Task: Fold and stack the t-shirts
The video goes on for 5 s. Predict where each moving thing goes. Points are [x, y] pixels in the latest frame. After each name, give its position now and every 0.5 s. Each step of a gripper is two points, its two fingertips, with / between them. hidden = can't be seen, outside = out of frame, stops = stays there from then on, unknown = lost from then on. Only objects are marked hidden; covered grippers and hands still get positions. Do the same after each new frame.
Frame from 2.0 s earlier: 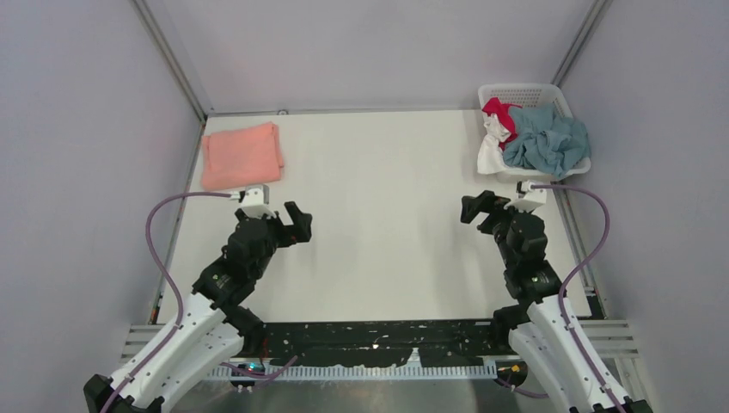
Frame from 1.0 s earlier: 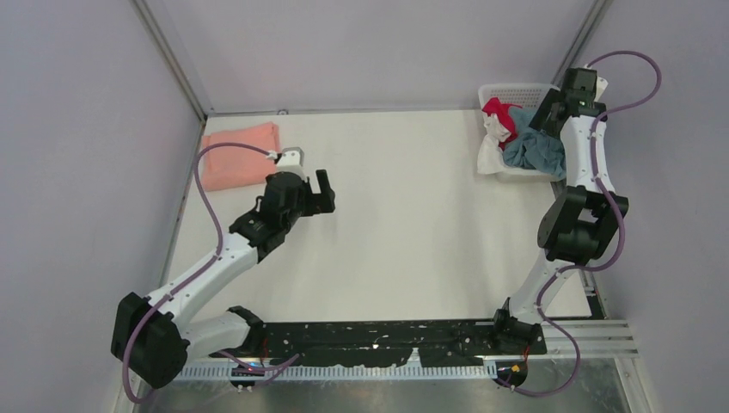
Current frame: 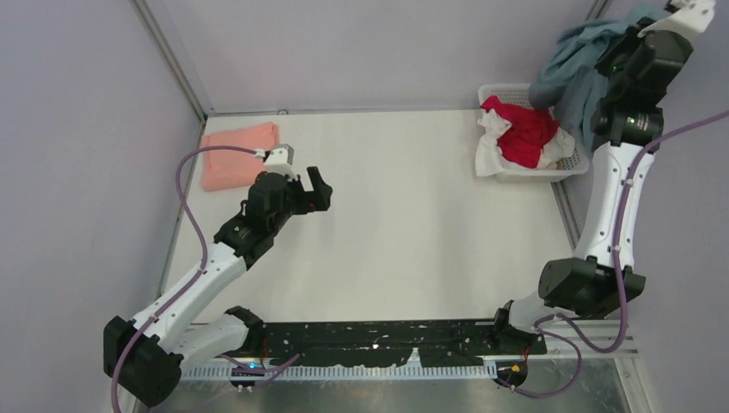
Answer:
blue-grey t-shirt: [585, 78] [489, 89] [367, 120] [357, 196] [406, 236] [406, 236] [407, 236] [406, 235] [403, 230] [386, 189] [374, 173]
robot's left gripper: [297, 189]/[329, 187] [285, 197]/[318, 193] [270, 213]/[302, 204] [255, 232]/[286, 219] [293, 229]/[323, 219] [315, 224]/[341, 214] [340, 221]/[341, 221] [331, 211]/[332, 211] [329, 212]/[330, 211] [305, 167]/[306, 166] [235, 125]/[236, 125]
robot's right gripper: [616, 38]/[620, 39] outside [389, 61]/[391, 60] [390, 153]/[394, 152] [469, 212]/[502, 220] [463, 192]/[496, 198] [469, 187]/[502, 196] [466, 196]/[494, 212] [471, 193]/[478, 198] [489, 148]/[490, 149] [530, 82]/[531, 82]

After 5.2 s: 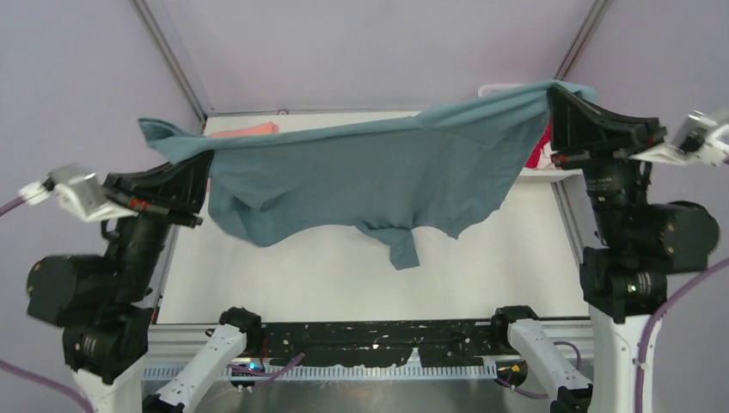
blue-grey t-shirt: [371, 171] [383, 219] [394, 229] [382, 252] [382, 252] [382, 252] [384, 248] [386, 238] [386, 232] stops
robot's left gripper: [207, 141]/[208, 142] [149, 181]/[150, 182] [259, 108]/[265, 107] [269, 176]/[300, 168] [282, 201]/[313, 190] [304, 214]/[331, 201] [315, 197]/[341, 184] [323, 183]/[346, 167] [323, 175]/[344, 157] [310, 173]/[334, 158] [283, 217]/[309, 201]
robot's right gripper: [557, 83]/[558, 82] [719, 115]/[721, 114] [501, 26]/[502, 26] [433, 116]/[461, 118] [421, 150]/[452, 151] [429, 208]/[457, 214] [439, 181]/[466, 190] [438, 159]/[463, 168] [433, 137]/[458, 145] [430, 134]/[455, 141] [432, 203]/[461, 209]

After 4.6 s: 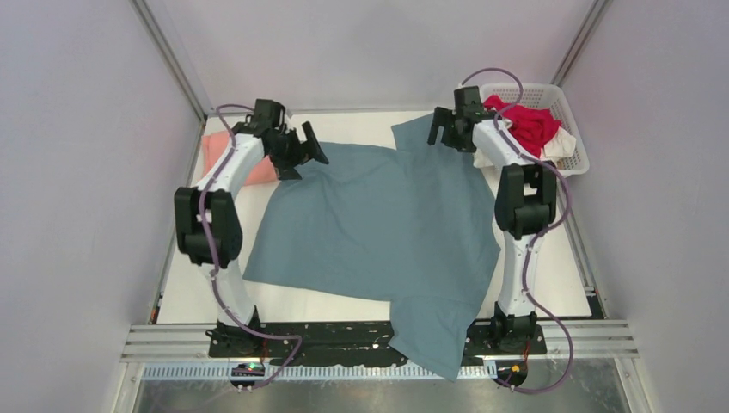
blue-grey t-shirt: [385, 232] [385, 232] [393, 220] [393, 220] [393, 220] [393, 219] [394, 219] [394, 219] [395, 219] [394, 214] [391, 203]
robot's left gripper: [302, 176]/[327, 162] [278, 224]/[304, 207] [254, 229]/[278, 207] [247, 269]/[270, 244] [256, 284]/[266, 270] [264, 272]/[265, 271] [265, 271]/[266, 270] [264, 270]/[265, 269] [264, 269]/[265, 269] [262, 261]/[262, 260] [264, 237]/[265, 237]
robot's right gripper: [429, 144]/[456, 150] [433, 206]/[461, 213] [436, 184]/[463, 193] [439, 185]/[468, 192] [438, 201]/[469, 205] [436, 209]/[468, 208] [419, 322]/[438, 305] [429, 348]/[445, 332] [438, 338]/[440, 336] [440, 297]/[441, 297] [443, 228]/[444, 228]

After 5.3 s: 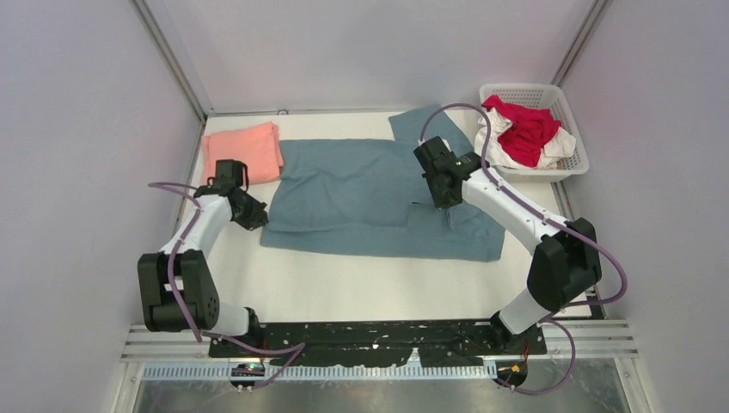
blue-grey t-shirt: [390, 196] [390, 189] [390, 189] [390, 189] [390, 196] [391, 226] [390, 249] stops
robot's left gripper: [264, 222]/[265, 221] [264, 210]/[265, 208] [247, 202]/[269, 178] [276, 211]/[300, 190] [286, 225]/[309, 205] [283, 265]/[308, 244] [272, 303]/[298, 281] [267, 247]/[295, 227] [271, 185]/[297, 169] [277, 193]/[300, 178] [265, 185]/[286, 172]
robot's right gripper: [448, 204]/[449, 204] [444, 179]/[446, 178] [430, 159]/[457, 148] [410, 195]/[440, 192] [415, 189]/[443, 191] [424, 242]/[454, 243] [428, 259]/[459, 261] [421, 208]/[451, 211] [425, 144]/[453, 149] [431, 140]/[459, 145] [432, 150]/[460, 153]

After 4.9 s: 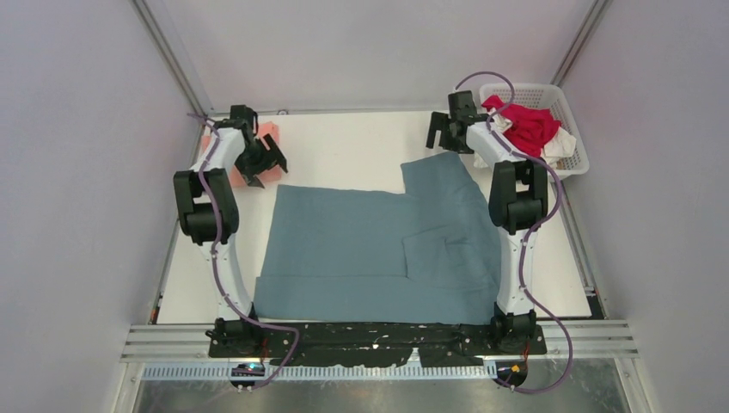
robot's left gripper: [266, 186]/[287, 171] [273, 180]/[294, 174] [272, 195]/[297, 189] [278, 196]/[302, 186] [289, 186]/[308, 176] [299, 191]/[310, 186] [304, 191]/[305, 191] [305, 189]/[306, 189] [305, 189]/[306, 188] [305, 187]/[305, 187] [302, 176]/[303, 176]
robot's right gripper: [431, 147]/[458, 151] [439, 158]/[466, 162] [448, 159]/[477, 161] [447, 162]/[476, 164] [449, 162]/[478, 164] [450, 165]/[479, 167] [449, 160]/[478, 162] [435, 133]/[462, 138] [437, 152]/[460, 156] [446, 149]/[448, 149] [444, 145]/[445, 145]

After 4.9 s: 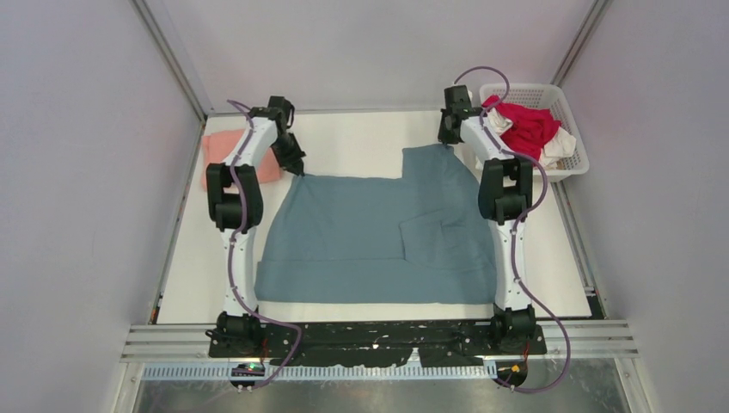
blue-grey t-shirt: [387, 236] [390, 237] [388, 247] [387, 254] [387, 255] [386, 257] [386, 258] [383, 264] [386, 265] [382, 248] [378, 230]
robot's left gripper: [302, 175]/[303, 174] [298, 188]/[299, 187] [294, 205]/[295, 205] [291, 213]/[291, 213] [288, 232]/[291, 231] [266, 232]/[297, 218] [305, 219]/[332, 207] [280, 249]/[308, 234] [271, 244]/[300, 228] [305, 245]/[334, 235] [319, 255]/[347, 241]
robot's right gripper: [443, 141]/[444, 141] [451, 152]/[453, 152] [461, 181]/[463, 181] [469, 195]/[471, 194] [462, 234]/[465, 234] [440, 265]/[472, 265] [421, 227]/[450, 230] [410, 245]/[437, 244] [409, 285]/[431, 274] [426, 262]/[452, 274] [408, 166]/[432, 175]

